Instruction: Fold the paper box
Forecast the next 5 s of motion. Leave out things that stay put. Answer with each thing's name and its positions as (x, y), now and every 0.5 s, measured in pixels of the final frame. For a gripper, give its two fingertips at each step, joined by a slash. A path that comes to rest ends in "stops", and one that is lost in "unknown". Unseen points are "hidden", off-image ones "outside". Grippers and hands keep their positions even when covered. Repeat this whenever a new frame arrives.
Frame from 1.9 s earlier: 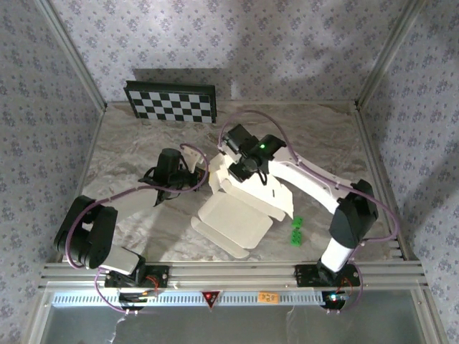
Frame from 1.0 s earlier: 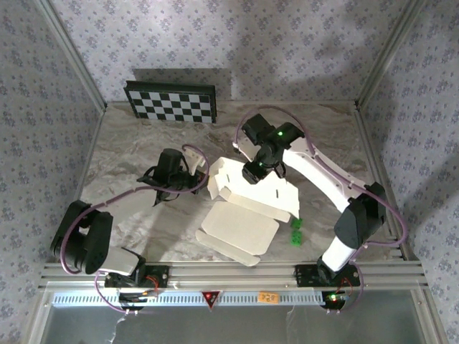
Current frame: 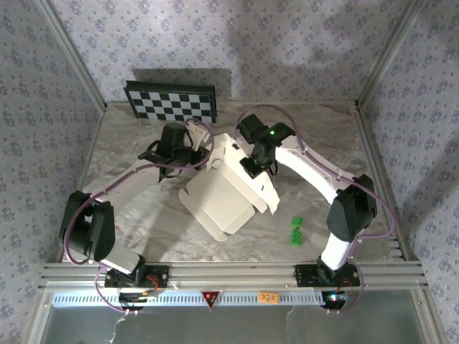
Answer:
robot's left gripper: (209, 153)/(209, 153) (211, 163)/(212, 163) (213, 163)/(213, 163) stops
robot's right gripper: (253, 169)/(253, 169) (253, 175)/(253, 175) (247, 171)/(255, 166) (241, 150)/(253, 145) (228, 142)/(239, 140) (229, 147)/(239, 145) (224, 138)/(236, 136) (225, 142)/(234, 141) stops

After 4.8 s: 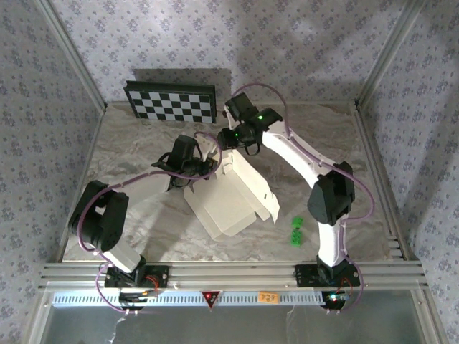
cream and lilac paper box: (232, 193) (227, 192) (222, 191) (221, 191) (223, 192) (230, 195) (233, 195) (235, 196) (233, 196) stops
robot's left gripper: (215, 164)/(216, 164) (215, 164)/(216, 164) (215, 164)/(215, 164) (215, 164)/(215, 164) (215, 164)/(215, 164) (215, 165)/(215, 165) (214, 167)/(216, 168) (214, 170)/(220, 173) (211, 161)/(221, 165) stops
robot's right gripper: (223, 144)/(234, 142) (242, 148)/(244, 148) (237, 157)/(238, 157) (234, 148)/(247, 147) (225, 142)/(236, 143) (226, 147)/(235, 147) (223, 148)/(232, 148) stops

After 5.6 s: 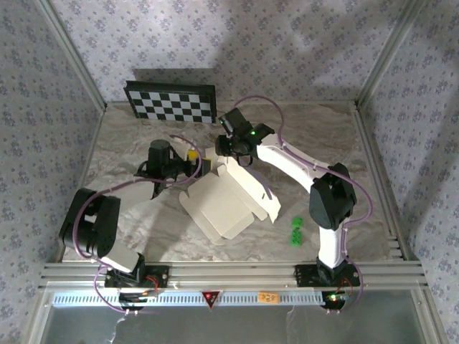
cream and lilac paper box: (229, 195) (230, 198) (232, 200) (234, 203) (244, 204) (246, 203) (239, 197) (229, 188) (227, 192) stops
robot's left gripper: (198, 154)/(211, 160) (210, 152)/(212, 154) (212, 156)/(212, 156) (212, 159)/(212, 159) (210, 165)/(210, 165) (211, 165)/(211, 165) (213, 160)/(213, 160) (216, 151)/(216, 151) (215, 158)/(215, 158) stops
robot's right gripper: (221, 149)/(230, 149) (221, 149)/(230, 149) (221, 149)/(230, 149) (222, 150)/(231, 150) (221, 155)/(233, 154) (234, 164)/(248, 157) (255, 174)/(260, 170) (254, 166)/(255, 166) (252, 170)/(253, 170) (241, 163)/(250, 159) (225, 137)/(236, 135)

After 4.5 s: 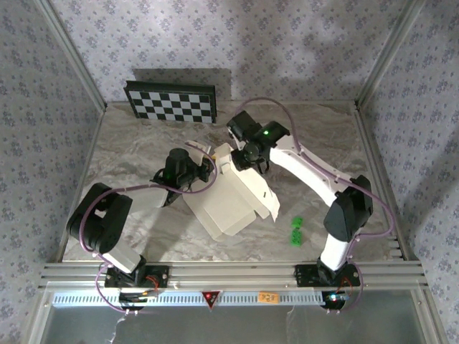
cream and lilac paper box: (231, 192) (229, 193) (229, 195) (231, 195) (233, 195) (234, 196) (237, 195) (245, 194) (239, 194) (233, 195) (230, 195)
robot's left gripper: (214, 159)/(214, 159) (214, 159)/(215, 159) (215, 159)/(215, 159) (214, 159)/(216, 160) (212, 171)/(217, 174) (208, 157)/(220, 162) (217, 152)/(220, 154) (219, 154)/(220, 154) (220, 152)/(221, 152) (222, 152)/(223, 152) (221, 155)/(223, 157)
robot's right gripper: (241, 163)/(250, 159) (225, 137)/(235, 135) (223, 146)/(232, 144) (220, 148)/(229, 146) (219, 148)/(228, 145) (218, 148)/(227, 146) (218, 148)/(227, 146) (219, 147)/(231, 144) (246, 138)/(259, 137) (245, 159)/(256, 160) (240, 166)/(250, 167)

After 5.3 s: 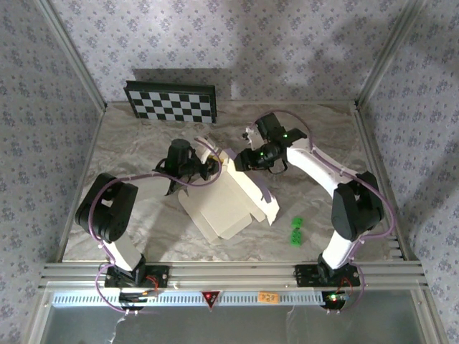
cream and lilac paper box: (228, 196) (227, 196) (226, 197) (237, 195) (256, 193) (256, 193) (241, 196) (238, 198) (237, 193) (238, 190) (239, 189)
robot's left gripper: (219, 157)/(223, 161) (221, 156)/(225, 160) (226, 159)/(226, 160) (225, 159)/(226, 159) (225, 159)/(226, 160) (225, 159)/(226, 160) (226, 154)/(227, 154) (223, 160)/(224, 160) (226, 157)/(227, 158) (227, 146)/(227, 146) (223, 157)/(225, 158)
robot's right gripper: (237, 168)/(247, 168) (236, 175)/(247, 172) (236, 175)/(248, 172) (242, 156)/(256, 155) (259, 148)/(271, 147) (261, 162)/(272, 156) (262, 164)/(265, 162) (258, 166)/(261, 164) (258, 166)/(260, 165) (260, 152)/(261, 152) (255, 161)/(259, 159)

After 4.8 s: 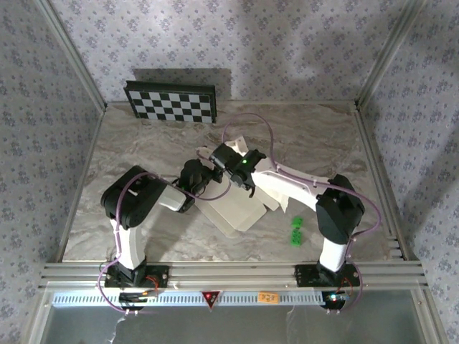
cream and lilac paper box: (239, 188) (240, 190) (240, 192) (237, 194) (236, 194) (235, 194) (234, 193) (233, 193) (231, 193) (225, 193) (224, 193)
robot's left gripper: (224, 156)/(225, 157) (224, 158)/(225, 158) (225, 158)/(226, 159) (225, 159)/(227, 160) (224, 165)/(227, 167) (219, 158)/(227, 163) (204, 152)/(212, 158) (210, 153)/(217, 160) (219, 152)/(225, 162) (228, 158)/(230, 162) (228, 160)/(229, 160)
robot's right gripper: (256, 158)/(258, 157) (248, 163)/(261, 159) (249, 147)/(262, 144) (245, 159)/(254, 157) (244, 163)/(251, 161) (243, 163)/(249, 161) (242, 163)/(249, 162) (241, 164)/(247, 162) (240, 164)/(246, 163) stops

